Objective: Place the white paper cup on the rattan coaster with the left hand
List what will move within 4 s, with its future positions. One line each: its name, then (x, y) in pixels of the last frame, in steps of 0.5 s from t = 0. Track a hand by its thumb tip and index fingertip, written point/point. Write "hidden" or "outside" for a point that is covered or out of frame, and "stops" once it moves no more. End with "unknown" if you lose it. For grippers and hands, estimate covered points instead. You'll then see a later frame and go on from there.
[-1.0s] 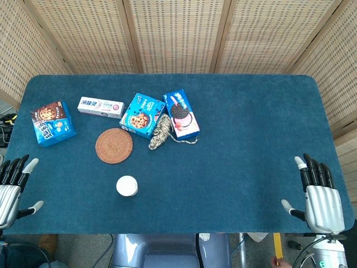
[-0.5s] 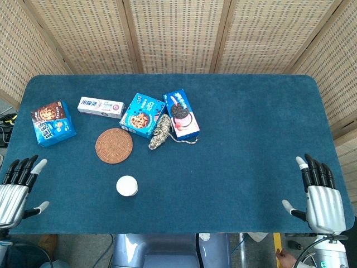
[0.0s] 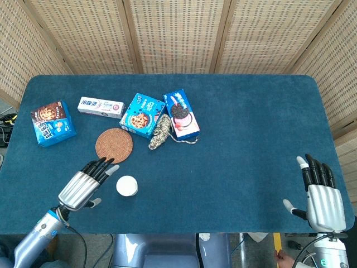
white paper cup: (127, 186) (127, 186) (127, 185) (118, 172) (101, 145) (112, 138) stops
left robot hand: (100, 200)/(118, 166) (114, 199)/(140, 168) (120, 197)/(139, 175) (114, 182)/(128, 160) (98, 154)/(106, 130) (112, 145)/(117, 125) (112, 148)/(120, 126) (104, 149)/(115, 116) (84, 149)/(91, 112)

